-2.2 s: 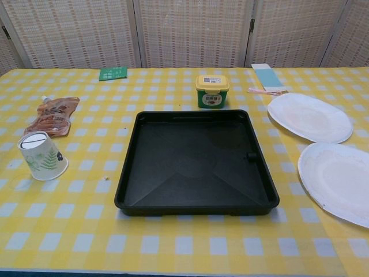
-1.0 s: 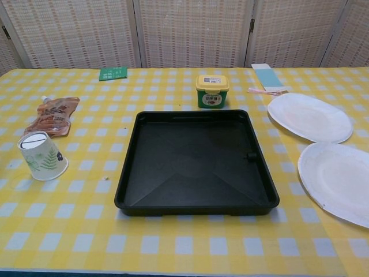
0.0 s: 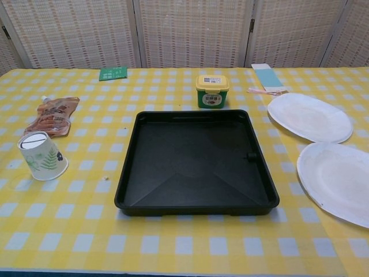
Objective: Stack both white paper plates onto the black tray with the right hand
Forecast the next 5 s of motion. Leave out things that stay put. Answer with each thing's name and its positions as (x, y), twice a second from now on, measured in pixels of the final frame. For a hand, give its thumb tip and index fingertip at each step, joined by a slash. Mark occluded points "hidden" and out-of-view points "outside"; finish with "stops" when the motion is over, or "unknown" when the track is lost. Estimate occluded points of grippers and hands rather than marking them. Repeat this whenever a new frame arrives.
white paper plate: (352, 186) (353, 184) (348, 183) (340, 168) (320, 139) (239, 137) (191, 155) (193, 156) (199, 157) (200, 157) (200, 160)
five-fingered robot hand: outside outside outside outside outside (290, 144)/(297, 138) (235, 155)/(240, 150) (234, 157)/(237, 151) (238, 158)/(234, 142) (243, 159)/(215, 105) (256, 166)/(217, 116)

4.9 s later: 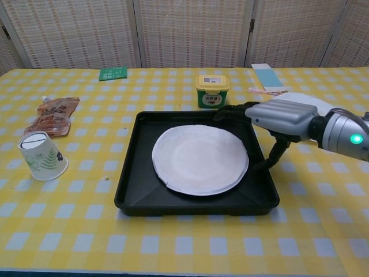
white paper plate: (310, 118) (310, 118) (310, 118) (310, 118) (310, 118) (310, 118) (310, 118) (309, 117) (308, 115) (308, 112) (304, 102)
five-fingered robot hand: (253, 168)/(214, 119) (296, 149)/(267, 105) (331, 146)/(315, 112) (334, 148)/(327, 125) (331, 146)/(327, 129) (330, 148)/(326, 134) (328, 149)/(324, 135) (325, 145)/(321, 133) (323, 140)/(320, 132) (324, 128)/(325, 125) (330, 99)/(331, 96)

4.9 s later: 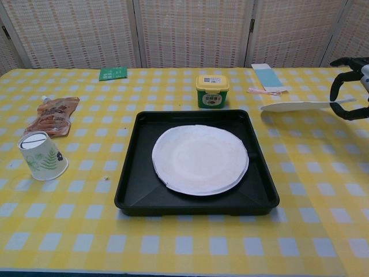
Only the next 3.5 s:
white paper plate: (308, 106) (290, 86) (232, 100) (199, 115) (199, 126) (204, 136) (202, 154) (202, 154)
five-fingered robot hand: (331, 104)/(332, 100) (325, 82)/(326, 78) (273, 93)/(273, 88) (234, 109)/(234, 104) (232, 123)/(231, 118) (238, 143)/(223, 118) (242, 181)/(213, 118) (294, 161)/(265, 90)

